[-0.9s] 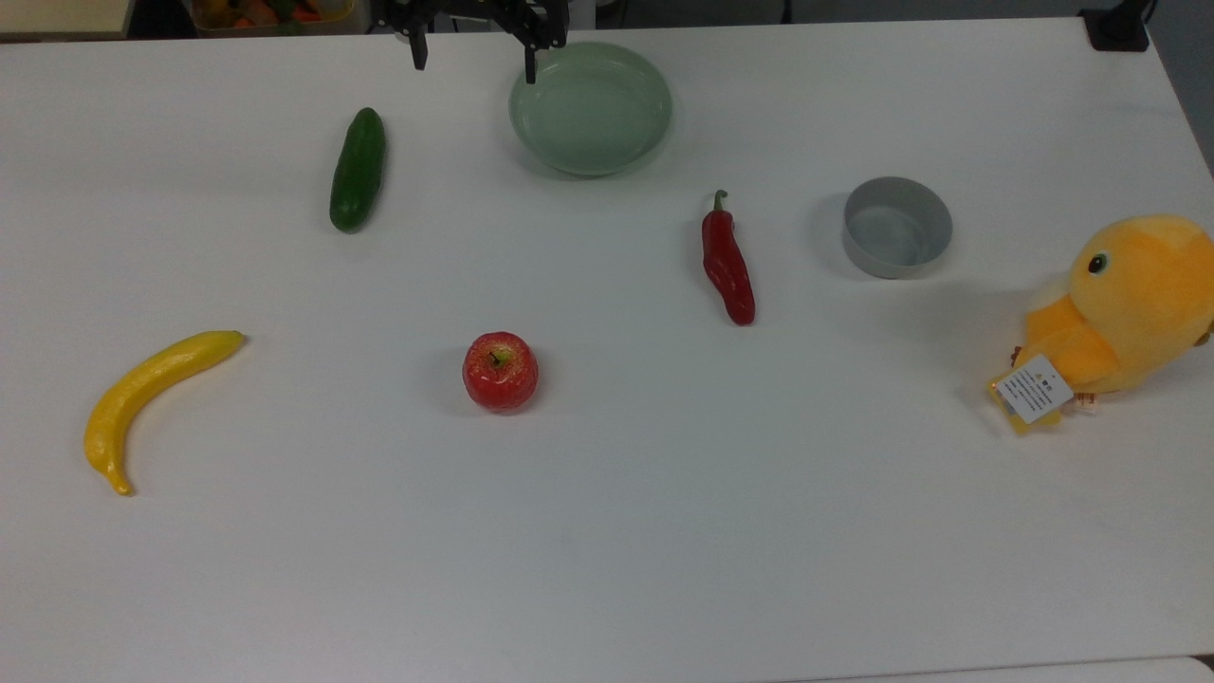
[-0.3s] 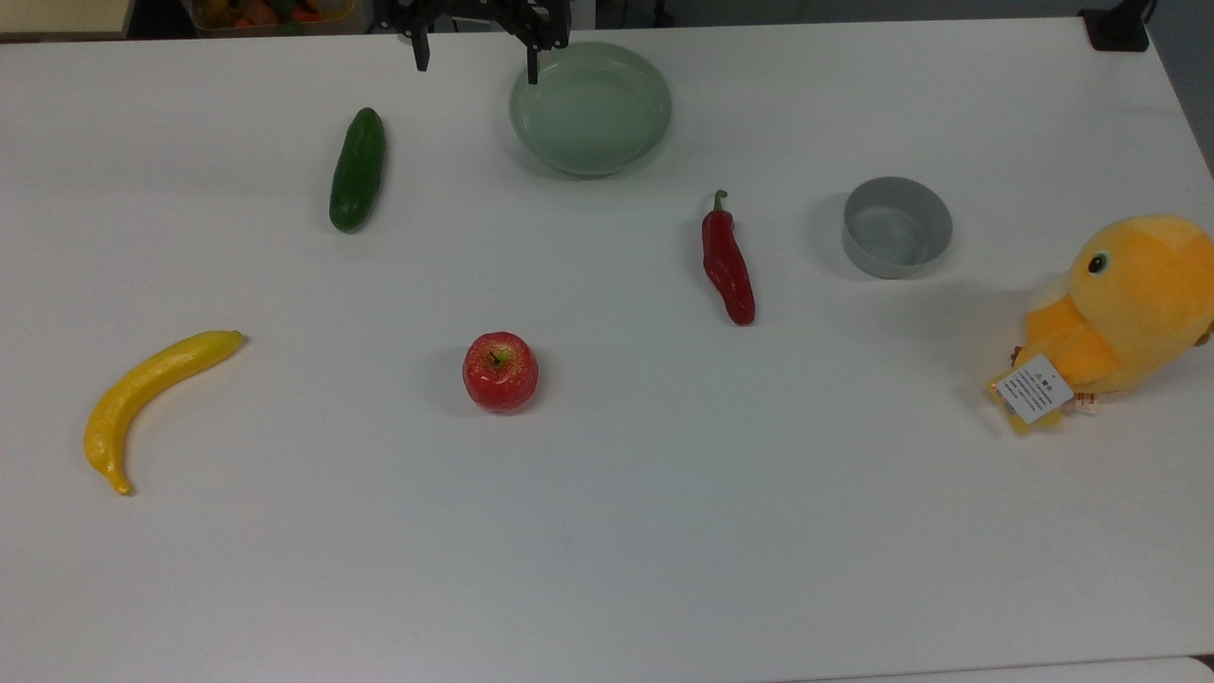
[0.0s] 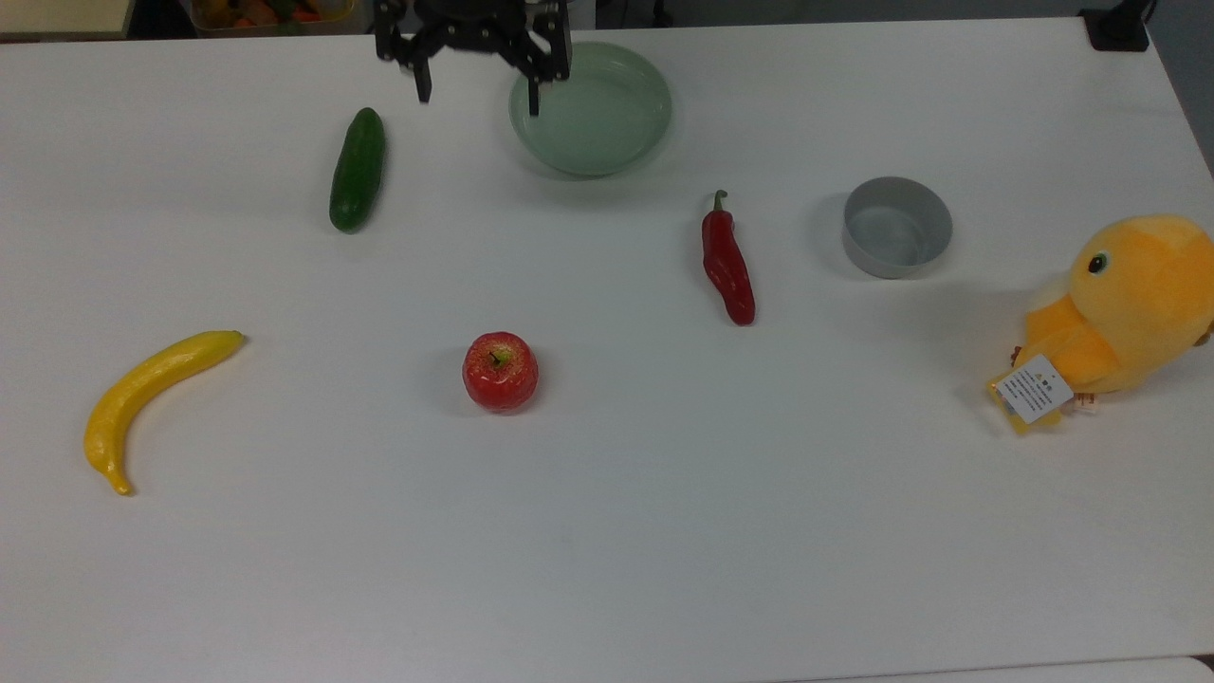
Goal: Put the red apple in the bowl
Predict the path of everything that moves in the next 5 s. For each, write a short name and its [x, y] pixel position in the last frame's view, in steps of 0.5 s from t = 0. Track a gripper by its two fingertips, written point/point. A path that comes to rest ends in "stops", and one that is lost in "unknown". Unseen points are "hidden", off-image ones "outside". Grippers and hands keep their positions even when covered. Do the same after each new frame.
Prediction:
red apple: [501, 372] [501, 372] [501, 372] [501, 372] [499, 374] [505, 357] [586, 276] [803, 207] [907, 191] [929, 202] [912, 217]
black two-finger gripper: [423, 102]/[533, 116] [432, 215]/[535, 234] [442, 293]/[539, 314] [447, 330]/[541, 349] [454, 361]/[538, 379] [466, 353]/[543, 371] [545, 275]/[626, 288] [765, 214]/[847, 204] [871, 204]/[947, 182] [898, 212]/[967, 186] [890, 223]/[966, 202]

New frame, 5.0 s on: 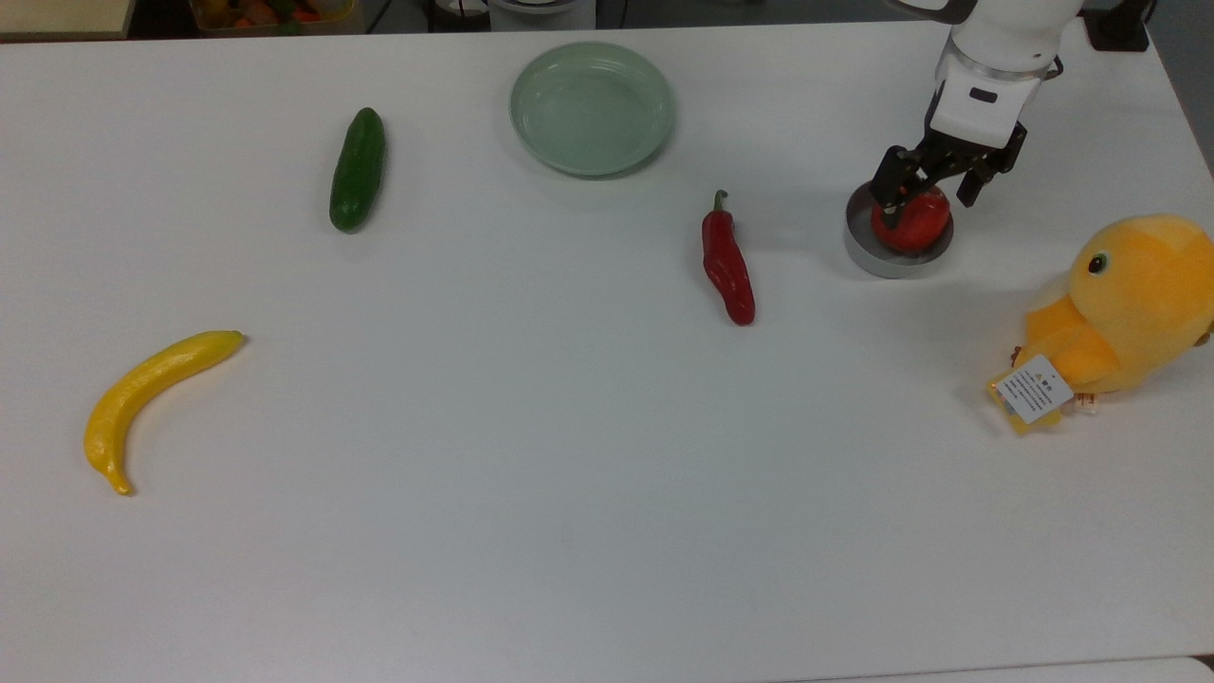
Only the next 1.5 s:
black two-finger gripper: [890, 224]/[965, 203] [875, 227]/[955, 210] [760, 170]/[855, 175] [472, 103]/[580, 124]

